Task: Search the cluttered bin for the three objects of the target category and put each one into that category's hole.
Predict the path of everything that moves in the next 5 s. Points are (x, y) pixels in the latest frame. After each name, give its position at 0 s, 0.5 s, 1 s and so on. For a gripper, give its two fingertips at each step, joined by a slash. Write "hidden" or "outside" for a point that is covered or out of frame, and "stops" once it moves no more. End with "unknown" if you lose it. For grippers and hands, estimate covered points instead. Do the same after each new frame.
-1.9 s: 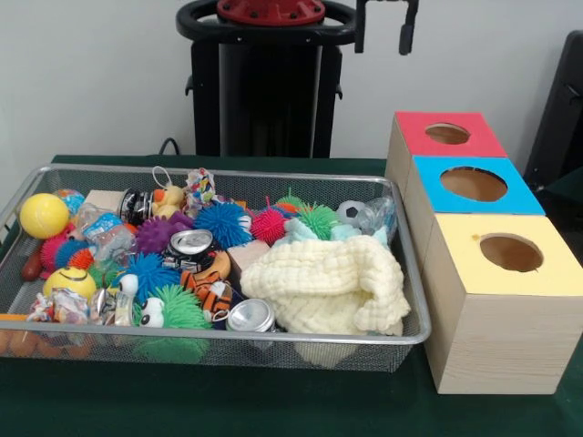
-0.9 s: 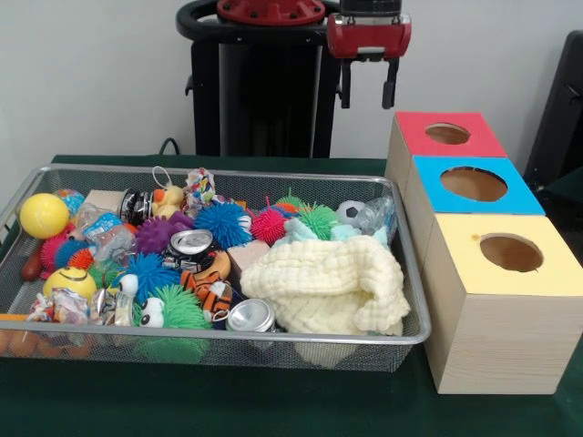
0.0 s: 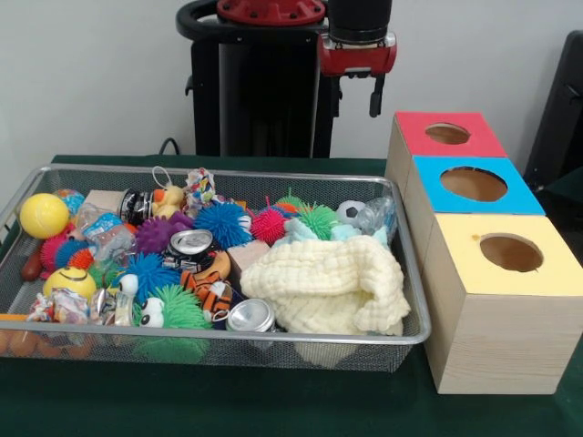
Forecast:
gripper: (367, 114)/(339, 116) (362, 109)/(334, 111) (355, 126)/(326, 128) (345, 136)/(313, 138) (336, 143)/(304, 145) (338, 158)/(310, 163) (328, 168)/(301, 174) (282, 183)/(253, 188) (269, 187)/(240, 190) (246, 195)/(216, 195) (223, 203)/(191, 201)

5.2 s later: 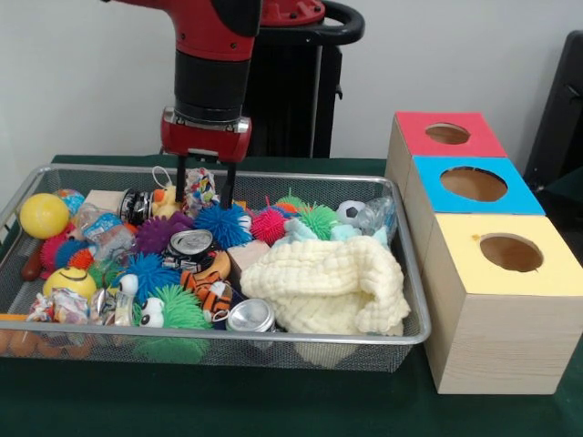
crushed black can: (189, 251) (189, 251) (189, 251) (185, 257) (187, 262) (197, 267) (203, 267) stops
orange striped tiger toy: (208, 295) (208, 295) (208, 295) (209, 297) (212, 301) (215, 306) (217, 308) (220, 310) (216, 311) (220, 311) (221, 311)
crushed can with silver base: (251, 326) (251, 326) (251, 326) (251, 326) (254, 326) (262, 328) (267, 329) stops
gripper: (217, 206)/(184, 202) (211, 225)/(177, 221) (220, 253)/(187, 248) (203, 276)/(168, 271) (203, 289)/(168, 283) (210, 300)/(175, 293) (215, 301)/(181, 291) (228, 306)/(193, 295) (211, 309)/(176, 296) (196, 310)/(161, 297) (222, 309)/(186, 295)

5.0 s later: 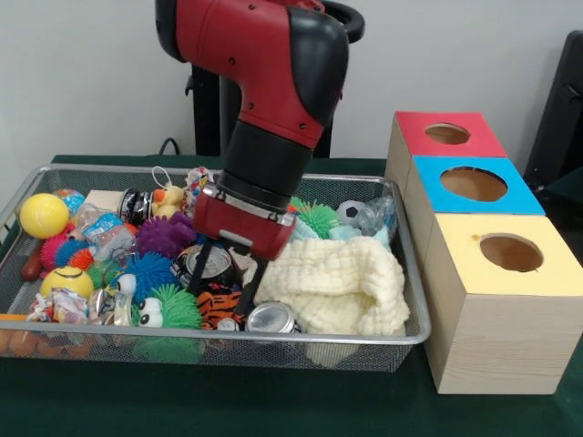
gripper: (226, 308)/(190, 295) (270, 300)/(234, 286) (201, 275)/(169, 259) (185, 261)/(154, 245) (206, 261)/(175, 246) (214, 263)/(182, 248) (206, 267)/(175, 251) (199, 276)/(167, 261) (203, 281)/(172, 266) (207, 290)/(176, 275) (204, 295)/(174, 281)

